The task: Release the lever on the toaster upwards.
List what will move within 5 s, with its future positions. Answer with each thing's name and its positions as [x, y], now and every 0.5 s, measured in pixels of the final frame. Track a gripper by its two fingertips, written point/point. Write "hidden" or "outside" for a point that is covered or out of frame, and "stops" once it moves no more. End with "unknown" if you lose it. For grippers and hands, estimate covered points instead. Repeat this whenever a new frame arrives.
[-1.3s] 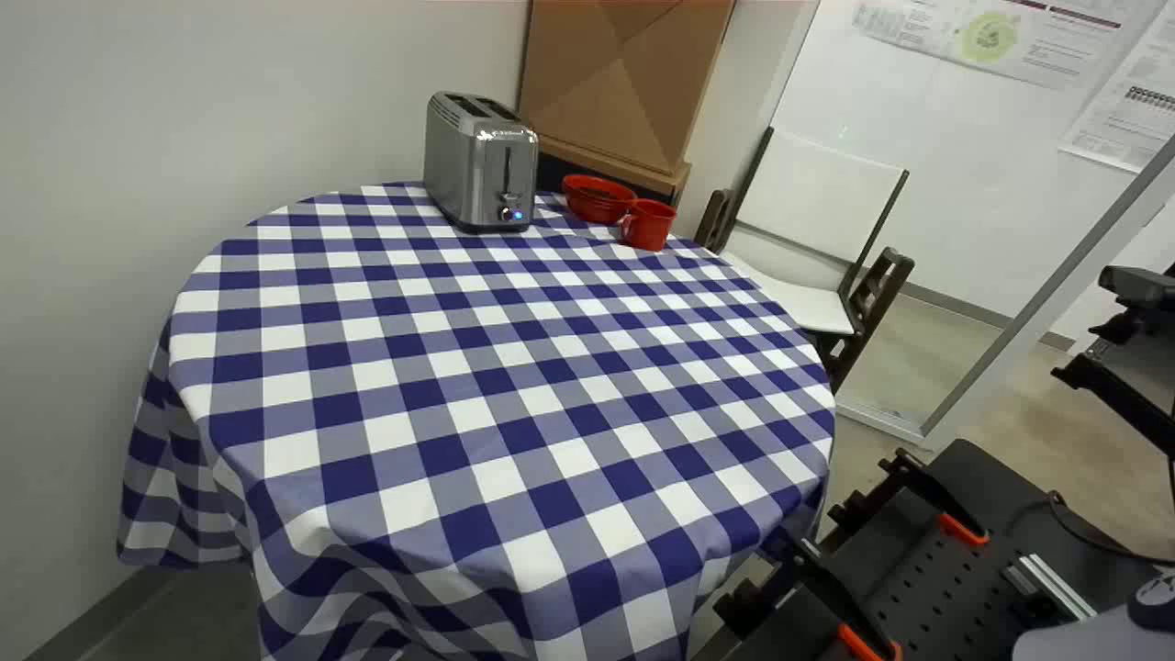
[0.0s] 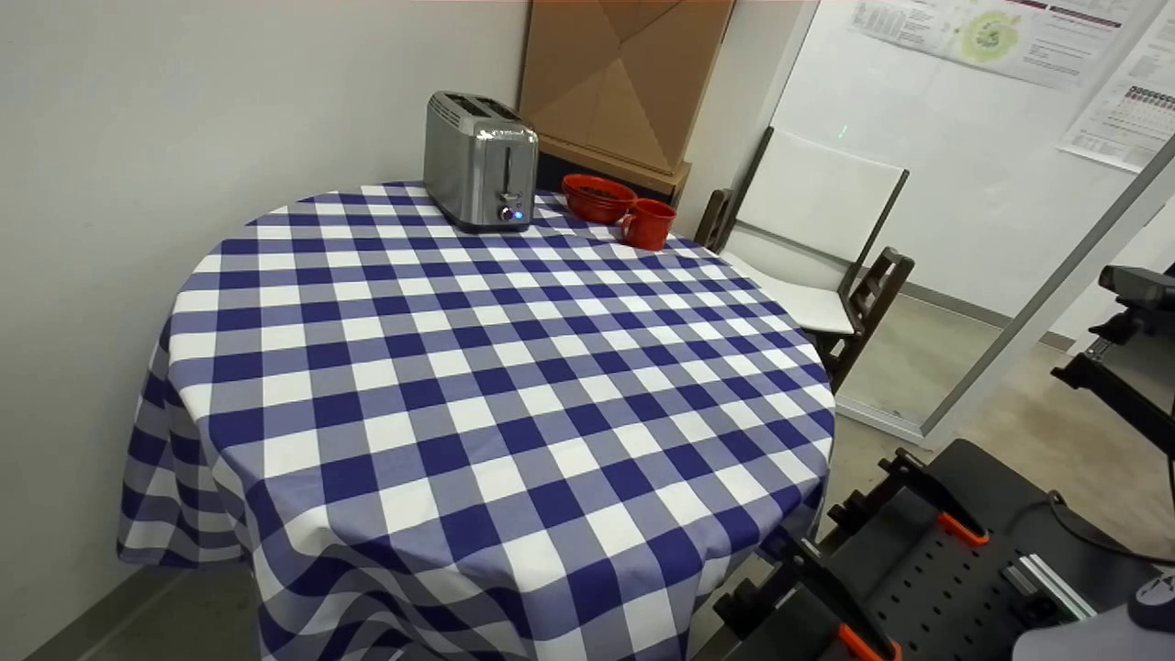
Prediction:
gripper: outside [926, 60]/[871, 35] [805, 127]/[752, 117] [707, 165]/[657, 164] [633, 202]/[587, 205] [592, 211]/[549, 215] [576, 220]/[533, 226] [569, 214]/[528, 219] [567, 220]/[526, 225] stops

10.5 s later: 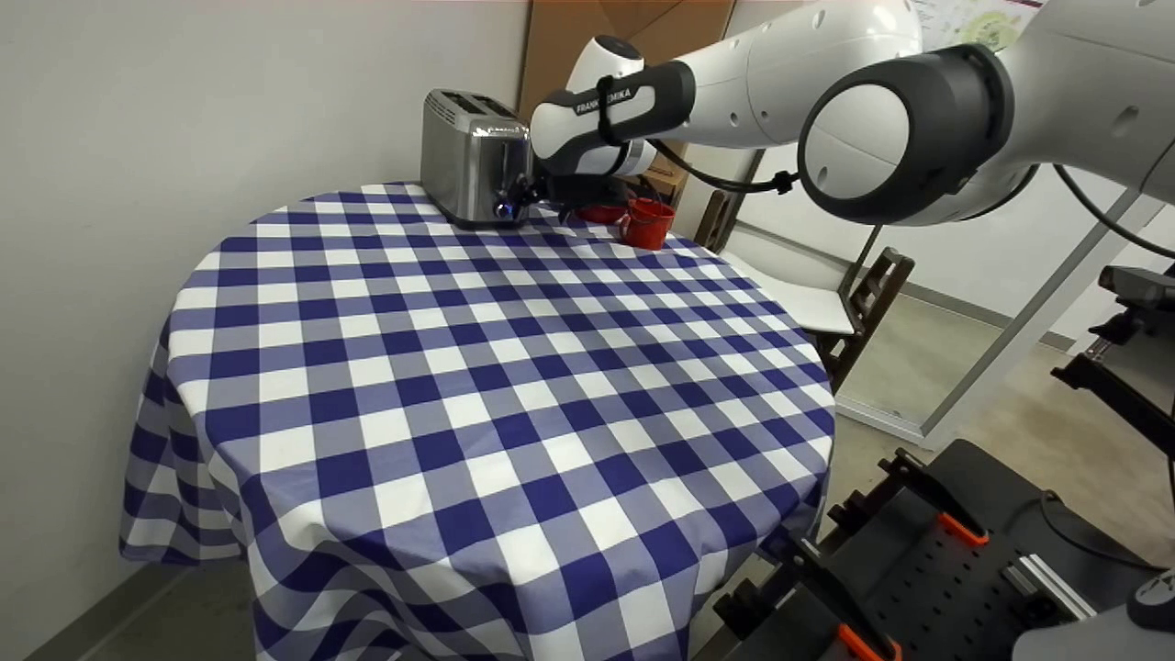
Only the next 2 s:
toaster lever: [505, 193] [505, 188] [508, 165] stops
gripper: [559, 220]/[517, 219] [558, 214]/[517, 213] [559, 230]/[517, 228] [571, 206]/[523, 200] [569, 155]/[519, 146]

